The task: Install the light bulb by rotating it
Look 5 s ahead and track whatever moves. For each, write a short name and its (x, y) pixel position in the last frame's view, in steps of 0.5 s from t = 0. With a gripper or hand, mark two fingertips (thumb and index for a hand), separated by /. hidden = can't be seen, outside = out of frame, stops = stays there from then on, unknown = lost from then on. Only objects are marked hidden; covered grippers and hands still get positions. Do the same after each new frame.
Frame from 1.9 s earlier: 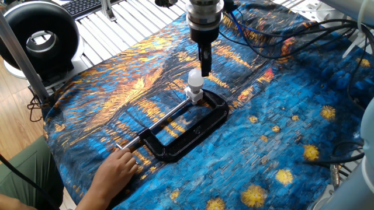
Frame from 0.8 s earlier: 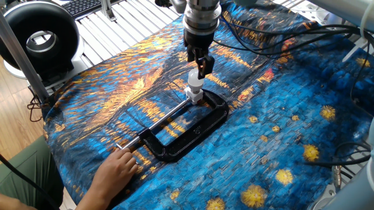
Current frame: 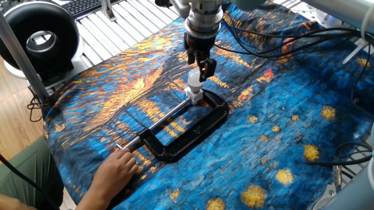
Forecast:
gripper: (202, 81)/(192, 65) (201, 81)/(192, 66) (200, 81)/(191, 66) (199, 82)/(191, 68) (199, 84)/(192, 70) (198, 84)/(193, 73) (197, 83)/(194, 74) (196, 82)/(194, 76) (194, 80)/(193, 75) (193, 78)/(194, 75) (194, 77)/(196, 74)

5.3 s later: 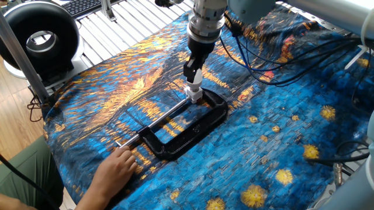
gripper: (192, 79)/(199, 71) (193, 86)/(202, 72) (193, 87)/(200, 74) (193, 82)/(200, 72) (191, 80)/(198, 73) (193, 76)/(197, 72) (192, 72)/(194, 70) (190, 74)/(191, 72) (195, 76)/(195, 75) (201, 76)/(201, 75) (200, 76)/(200, 75)

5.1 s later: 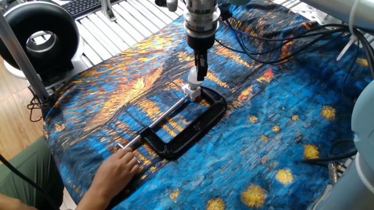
hand on the right: (119, 151)/(131, 148) (118, 151)/(131, 148) (118, 150)/(131, 144) (127, 144)/(141, 133) (145, 136)/(156, 130) stops
hand on the left: outside outside (86, 168)/(90, 156) (153, 125)/(157, 117) stops
gripper: (199, 75)/(199, 75) (197, 75)/(197, 74) (194, 74)/(194, 74) (192, 74)/(192, 74) (193, 74)/(193, 74) (193, 74)/(193, 74) (194, 74)/(194, 73) (194, 73)/(194, 72) (192, 73)/(192, 73) (193, 72)/(193, 72) (193, 70)/(193, 69)

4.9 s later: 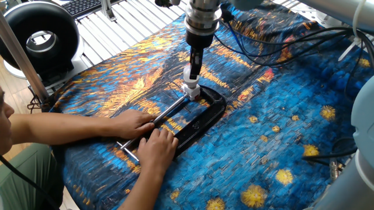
white light bulb: (191, 76) (190, 75) (190, 75) (189, 74) (190, 73) (192, 71) (190, 66) (181, 60) (178, 60) (179, 64) (181, 68)
gripper: (193, 71)/(193, 70) (193, 69)/(193, 69) (193, 68)/(193, 68) (191, 67)/(191, 67) (192, 68)/(192, 68) (194, 68)/(195, 67) (192, 64)/(192, 64) (181, 57)/(181, 57) (175, 54)/(175, 53) (176, 57)/(176, 57) (181, 63)/(181, 63)

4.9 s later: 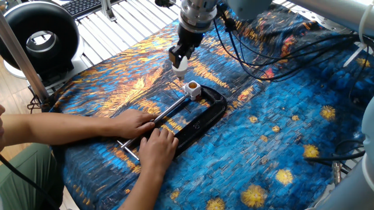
white light bulb: (180, 67) (185, 71) (190, 72) (193, 70) (195, 70) (198, 72) (195, 70) (191, 68) (193, 69) (193, 71) (194, 73)
gripper: (180, 63)/(180, 63) (188, 69)/(188, 69) (193, 70)/(193, 70) (195, 67)/(195, 67) (197, 68)/(197, 68) (202, 70)/(202, 70) (197, 67)/(197, 66) (195, 65)/(195, 65) (196, 66)/(196, 66) stops

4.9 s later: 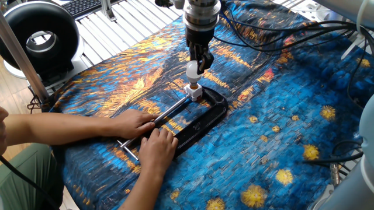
gripper: (197, 69)/(197, 68) (197, 70)/(197, 70) (197, 71)/(197, 71) (197, 73)/(197, 72) (196, 74)/(196, 74) (196, 74)/(195, 74) (192, 74)/(192, 74) (193, 72)/(193, 72) (201, 78)/(202, 64) (207, 81)/(206, 64) (205, 81)/(204, 68)

